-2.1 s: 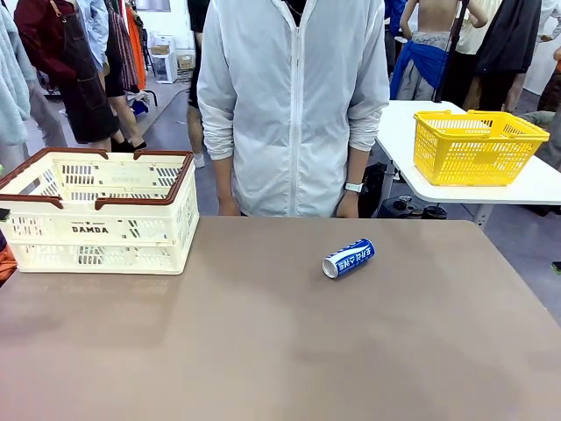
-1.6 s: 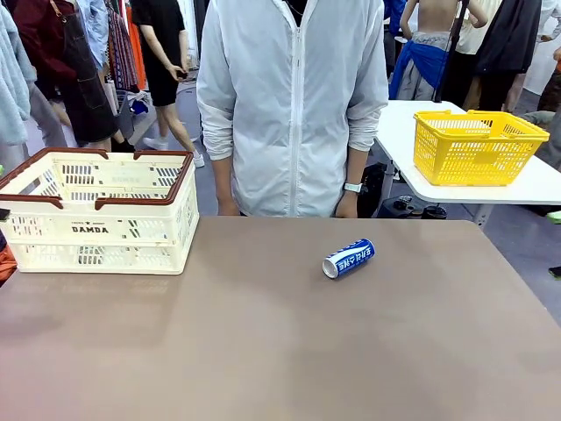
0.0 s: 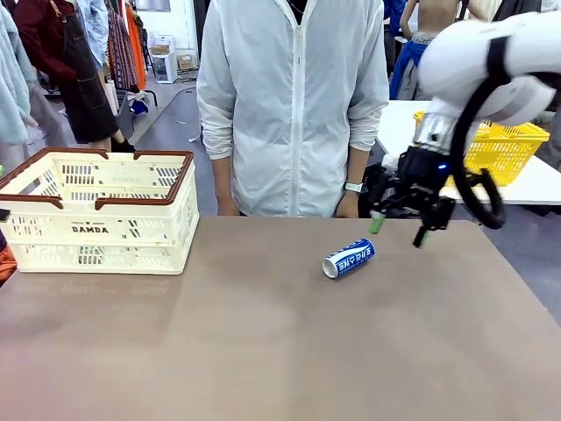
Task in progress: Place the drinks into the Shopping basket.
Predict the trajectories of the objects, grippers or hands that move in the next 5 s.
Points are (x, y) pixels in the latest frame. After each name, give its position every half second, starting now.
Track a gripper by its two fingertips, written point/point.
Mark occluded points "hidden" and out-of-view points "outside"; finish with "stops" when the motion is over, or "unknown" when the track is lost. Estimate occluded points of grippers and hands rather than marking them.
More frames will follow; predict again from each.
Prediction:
blue Pocari Sweat can: (349, 259) (349, 259) (349, 259) (349, 259) (349, 259) (349, 259) (349, 259) (349, 259) (351, 261) (350, 253) (342, 241)
robot's right gripper: (417, 247)/(376, 233) (384, 246)/(347, 241) (386, 242)/(350, 238) (371, 229)/(354, 239) (345, 232)/(354, 254) (341, 241)/(362, 263) (341, 248)/(359, 269) (341, 254)/(357, 273) (345, 260)/(355, 272) (346, 257)/(353, 268) (330, 235)/(320, 237)

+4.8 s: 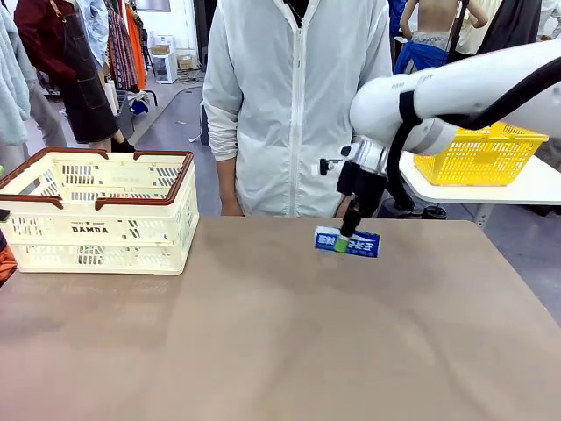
blue Pocari Sweat can: (347, 241) (335, 241) (324, 240) (307, 258) (283, 293) (262, 305) (250, 306) stops
robot's right gripper: (344, 245)/(342, 251) (319, 225)/(302, 220) (317, 234)/(300, 229) (317, 258)/(293, 251) (288, 300)/(260, 295) (265, 301)/(240, 298) (259, 305)/(235, 302) (266, 303)/(227, 299) (268, 300)/(227, 296) (304, 262)/(266, 247) (418, 234)/(411, 192)

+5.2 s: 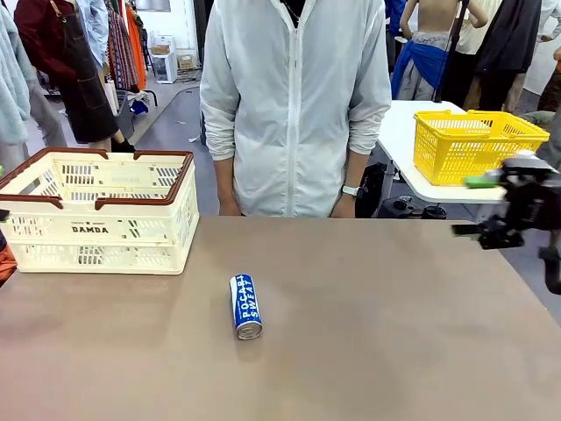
robot's left gripper: outside/(5, 215) outside/(5, 215) (7, 169)/(8, 209) (169, 201)/(122, 217) (229, 252)/(183, 247) (229, 253)/(184, 250) (259, 264)/(216, 268) (258, 289)/(217, 292) (263, 298)/(225, 303) (261, 299)/(233, 303) (260, 293)/(241, 296)
robot's right gripper: (458, 229)/(473, 182) (465, 227)/(484, 182) (470, 224)/(493, 177) stops

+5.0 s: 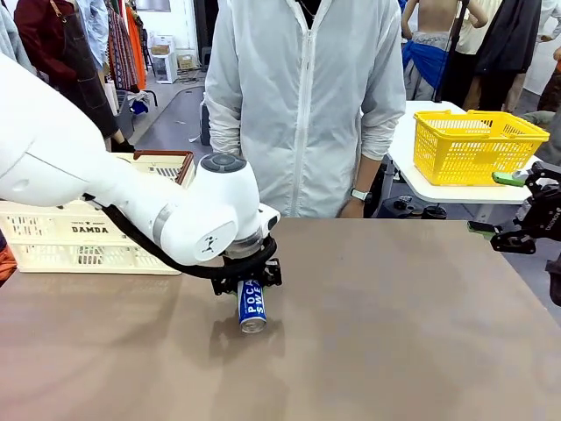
blue Pocari Sweat can: (251, 300) (220, 263) (197, 250) (171, 220) (143, 179) (122, 149) (131, 168) (140, 187) (146, 201) (146, 209) (146, 217)
robot's left gripper: (260, 293)/(241, 296) (238, 270)/(217, 271) (208, 248)/(185, 247) (210, 252)/(187, 251) (132, 159)/(111, 160) (133, 155)/(114, 156) (148, 169)/(130, 169) (155, 197)/(138, 197) (158, 211)/(142, 210) (161, 209)/(138, 208) (165, 205)/(129, 204)

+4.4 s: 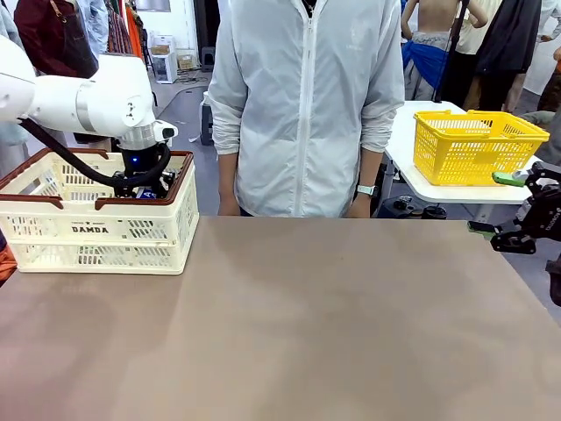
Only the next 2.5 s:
blue Pocari Sweat can: (146, 207) (146, 215) (146, 223) stops
robot's left gripper: (159, 210)/(140, 209) (165, 206)/(130, 205) (164, 182)/(128, 184) (124, 139)/(94, 156) (44, 196)/(41, 228) (39, 198)/(38, 233)

